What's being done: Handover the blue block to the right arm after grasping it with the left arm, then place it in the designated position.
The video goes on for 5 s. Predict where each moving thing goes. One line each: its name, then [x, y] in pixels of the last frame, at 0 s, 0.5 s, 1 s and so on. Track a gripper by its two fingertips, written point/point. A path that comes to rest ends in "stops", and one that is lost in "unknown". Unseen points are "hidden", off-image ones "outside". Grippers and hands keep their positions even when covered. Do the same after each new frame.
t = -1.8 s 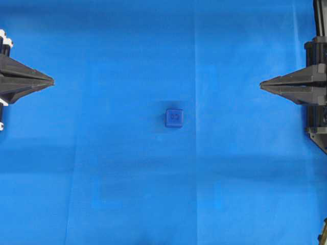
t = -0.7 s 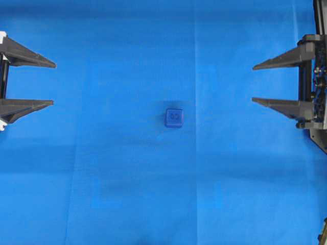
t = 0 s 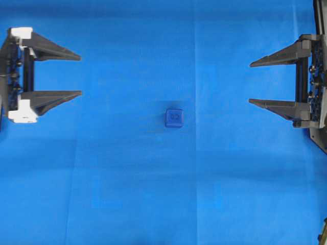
left gripper: [81, 58]/[82, 93] [146, 59]/[149, 92] [190, 60]/[193, 93] [191, 71]/[193, 102] [184, 80]/[186, 110] [180, 83]/[181, 112] [179, 83]/[181, 112] [179, 83]/[181, 112] [179, 85]/[180, 114] [178, 91]/[179, 118] [176, 97]/[178, 122]

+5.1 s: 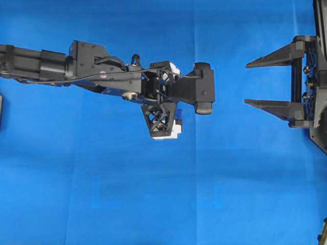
blue block: [174, 118] [174, 118] [174, 118] [174, 117] [174, 114] [174, 107] [172, 100] [170, 97] stops
left gripper: [176, 98]/[177, 123] [175, 102]/[176, 126] [175, 105]/[175, 127] [174, 107]/[175, 126] [175, 104]/[175, 123] [175, 97]/[175, 117] [175, 89]/[175, 111] [173, 86]/[173, 108] [173, 85]/[173, 108] [173, 85]/[173, 108] [174, 83]/[175, 107]

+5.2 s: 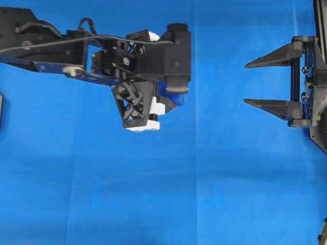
blue block: [172, 94] [164, 86] [157, 82] stops
left gripper: [175, 82]/[176, 106] [167, 74]/[170, 101] [160, 68]/[164, 98] stops
right gripper: [244, 66]/[243, 101] [245, 65]/[243, 99] [245, 64]/[243, 99] [245, 63]/[243, 99] [247, 64]/[242, 95] [249, 69]/[242, 90] [249, 71]/[242, 89] [250, 74]/[243, 87] [248, 76]/[241, 87] [231, 77]/[228, 88] [195, 77]/[196, 89]

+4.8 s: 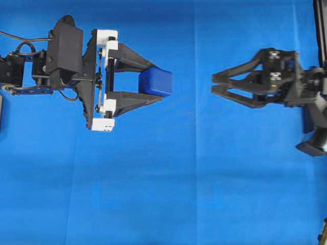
blue block: [155, 82] [155, 82] [155, 82] [155, 82] [155, 82] [157, 82] [164, 82] [179, 82] [209, 81] [213, 83] [219, 78]
left gripper: [158, 68]/[163, 98] [158, 68]/[163, 98] [158, 68]/[163, 98] [158, 68]/[163, 98] [158, 68]/[163, 98] [159, 68]/[163, 98] [160, 67]/[162, 101] [159, 67]/[159, 103] [155, 66]/[155, 103] stops
right gripper: [212, 78]/[212, 89] [172, 77]/[176, 89] [140, 78]/[152, 91] [138, 78]/[151, 90] [137, 78]/[150, 90] [138, 77]/[151, 89] [146, 77]/[159, 89] [162, 75]/[175, 89] [192, 72]/[205, 89] [197, 67]/[204, 93] [204, 61]/[206, 96]

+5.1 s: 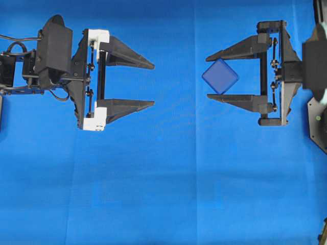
blue block: [220, 76] [221, 75] [221, 75] [221, 75] [225, 78] [231, 82] [233, 84] [230, 86] [221, 91] [193, 105] [177, 114]
right gripper: [206, 60]/[207, 96] [207, 60]/[207, 95] [207, 60]/[207, 94] [207, 60]/[207, 94] [212, 63]/[212, 97] [219, 67]/[218, 99] [221, 70]/[220, 101] [220, 71]/[218, 102] [210, 77]/[209, 107] [183, 93]/[184, 120] [169, 103]/[170, 128]

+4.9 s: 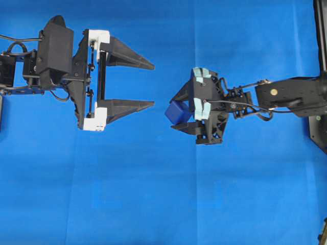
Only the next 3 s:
blue block: [178, 113] [173, 118] [169, 121] [171, 121] [179, 121] [183, 121] [183, 121]
right gripper: [170, 102]/[171, 127] [165, 108]/[166, 132] [161, 112]/[163, 135] [161, 112]/[162, 135] [161, 111]/[162, 136] [167, 100]/[167, 127] [189, 79]/[188, 110]

